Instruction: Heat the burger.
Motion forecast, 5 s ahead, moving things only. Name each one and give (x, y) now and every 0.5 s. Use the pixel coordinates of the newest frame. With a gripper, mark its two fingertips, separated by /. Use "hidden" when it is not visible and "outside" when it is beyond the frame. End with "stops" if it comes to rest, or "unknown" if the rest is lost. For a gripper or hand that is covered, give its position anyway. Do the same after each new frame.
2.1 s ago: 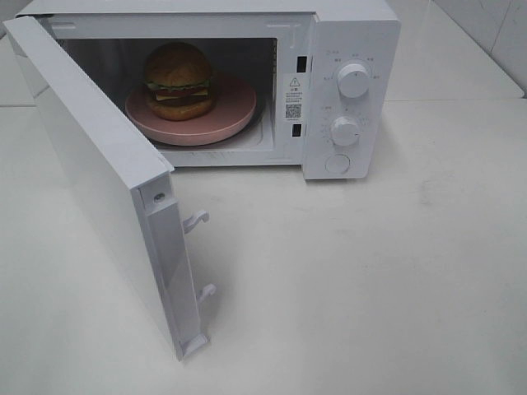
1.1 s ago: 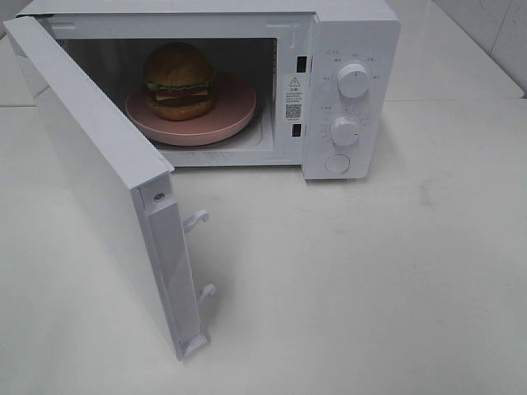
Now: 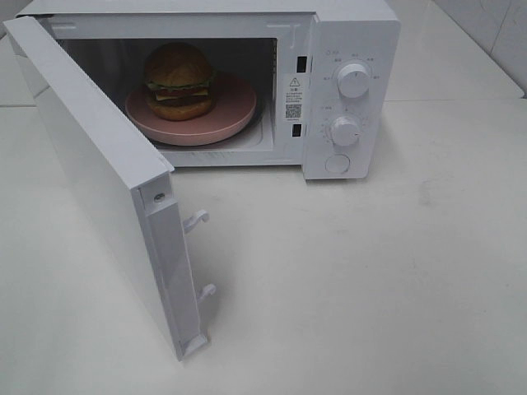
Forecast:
white microwave door: (109, 171) (109, 171) (109, 171) (109, 171) (109, 171) (109, 171) (109, 171) (109, 171) (125, 163) (143, 144) (162, 125)
left gripper: outside outside outside outside outside outside outside (11, 142)/(14, 185) (85, 146)/(85, 188) (139, 126)/(141, 152) (194, 105)/(198, 116)

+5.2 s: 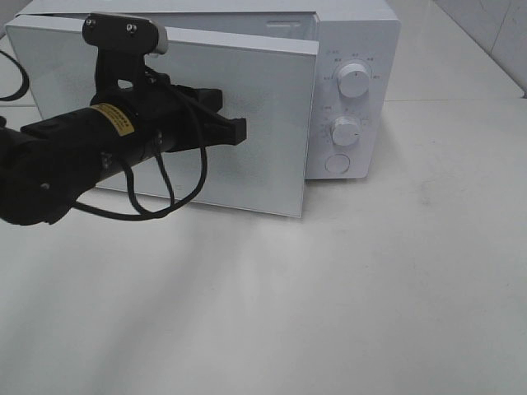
white microwave door: (169, 117) (170, 110) (170, 103) stops
left gripper: (216, 96)/(221, 101) (239, 92)/(244, 96) (262, 87)/(268, 92) (271, 97)/(277, 102) (276, 110)/(282, 115) (227, 159)/(262, 172) (142, 232)/(224, 256) (2, 217)/(87, 235) outside outside outside

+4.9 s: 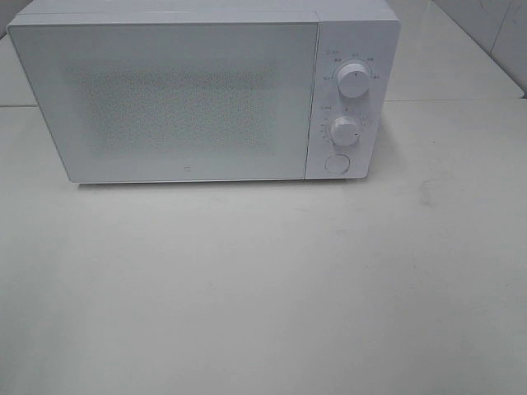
right gripper: outside outside outside outside outside outside outside outside (498, 115)/(521, 100) (466, 116)/(504, 100) (440, 134)/(485, 129)

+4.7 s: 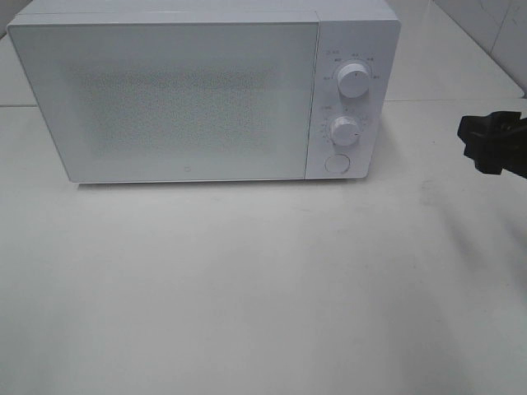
right gripper: (460, 128)/(496, 118) (427, 139)/(478, 136) (394, 151)/(461, 154) (371, 144)/(433, 148) (338, 134)/(397, 137) (317, 134)/(377, 136) (315, 129)/(374, 132) (316, 128)/(373, 130) (320, 131)/(367, 132) (330, 129)/(360, 133) (331, 126)/(359, 135)

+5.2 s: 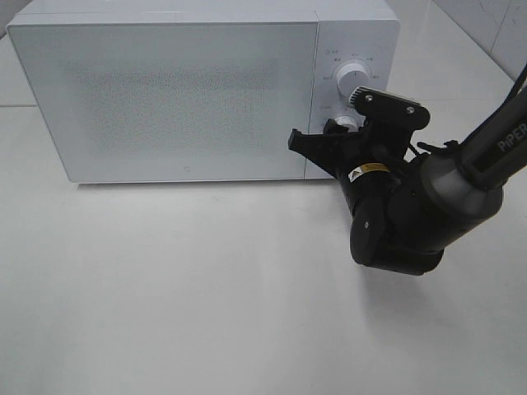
right gripper: (331, 125)/(359, 136) (340, 117)/(349, 144) (343, 116)/(345, 146) (345, 116)/(342, 146) (345, 116)/(342, 146) (343, 114)/(339, 155) (341, 112)/(337, 163) (338, 125)/(332, 178) (336, 163)/(323, 202) (343, 202)/(325, 232) (398, 251)/(380, 287)

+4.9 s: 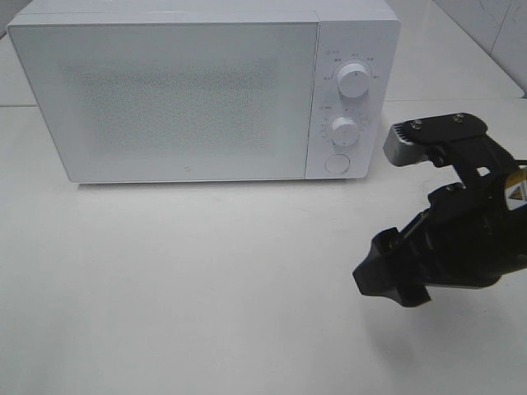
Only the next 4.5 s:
right gripper: (380, 239)/(359, 280) (468, 300)/(462, 317) outside outside outside outside outside outside outside (473, 120)/(506, 123)

